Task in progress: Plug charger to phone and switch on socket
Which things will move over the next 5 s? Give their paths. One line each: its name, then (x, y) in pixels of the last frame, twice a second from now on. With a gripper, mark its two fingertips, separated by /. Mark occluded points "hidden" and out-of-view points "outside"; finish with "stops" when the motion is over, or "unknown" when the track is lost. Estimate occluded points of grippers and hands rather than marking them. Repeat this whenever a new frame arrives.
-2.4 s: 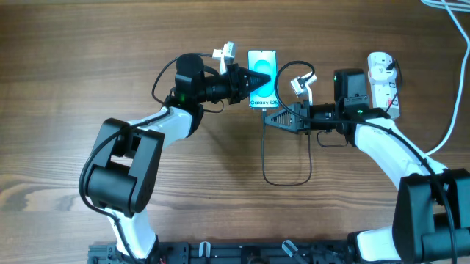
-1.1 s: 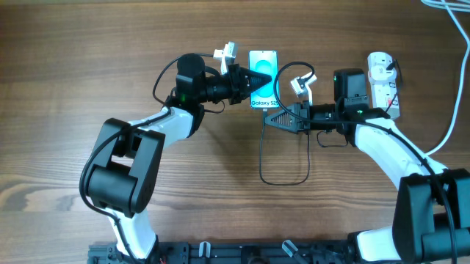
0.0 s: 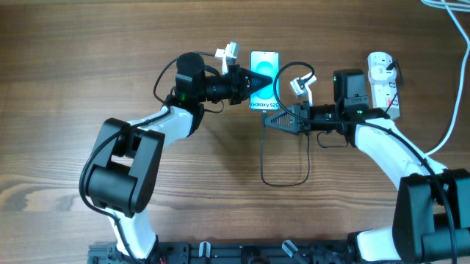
robot's left gripper: (271, 82)/(272, 82) (271, 82)/(272, 82) (271, 82)/(271, 82) (271, 82)/(271, 82) (271, 81)/(271, 81) (265, 81)/(265, 81) (264, 74)/(264, 74) (268, 76)/(268, 75) (271, 77)/(271, 77) stops

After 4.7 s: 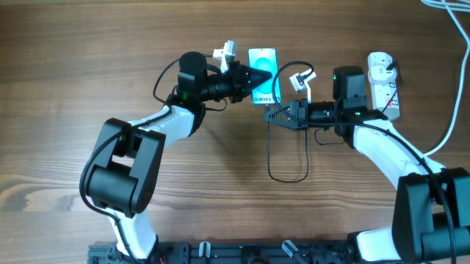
blue-screen smartphone: (264, 76) (263, 82) (252, 93) (249, 98) (245, 102) (241, 107) stops
robot's left gripper: (271, 77)/(271, 77) (266, 81)/(267, 81) (256, 92)/(257, 92) (253, 99)/(253, 99) (249, 101)/(250, 101) (244, 108)/(249, 105) (238, 111)/(249, 104) (225, 112)/(235, 103) (211, 113)/(227, 98) (206, 112)/(224, 93) (206, 113)/(224, 93)
robot's right gripper: (265, 116)/(265, 116) (264, 127)/(268, 129) (268, 125)/(282, 117) (268, 125)/(283, 117) (268, 125)/(284, 118) (268, 125)/(284, 118) (268, 126)/(284, 119) (269, 126)/(285, 121) (294, 109)/(305, 110) (401, 67)/(402, 67) (436, 76)/(436, 76)

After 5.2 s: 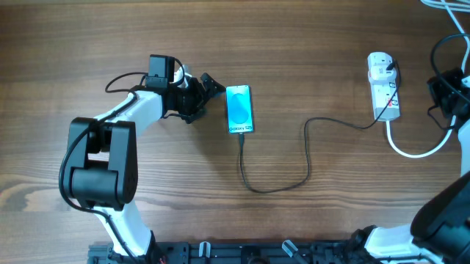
robot's left gripper: (206, 112)/(224, 93) (206, 112)/(224, 94) (197, 110)/(221, 101) (210, 101)/(236, 104) (210, 101)/(236, 104) (210, 101)/(236, 104) (210, 101)/(236, 104) (209, 106)/(236, 109) (207, 103)/(234, 107) (213, 105)/(243, 118) (197, 114)/(233, 127)
robot's right gripper: (434, 79)/(434, 79) (413, 87)/(413, 88) (402, 83)/(402, 83) (397, 84)/(397, 84) (394, 81)/(394, 81) (393, 81)/(393, 81) (391, 84)/(391, 84) (386, 88)/(386, 88) (395, 99)/(395, 99) (415, 102)/(415, 102) (398, 123)/(398, 123)

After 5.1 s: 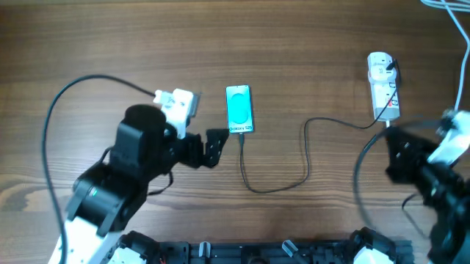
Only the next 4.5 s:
robot's left gripper: (190, 120)/(227, 132) (176, 125)/(215, 137) (178, 129)/(217, 139) (184, 129)/(222, 139) (140, 126)/(181, 130) (112, 139)/(150, 135) (114, 135)/(150, 131) (122, 141)/(154, 135) stops
robot's right gripper: (387, 130)/(388, 130) (355, 139)/(393, 135) (362, 138)/(401, 139) stops

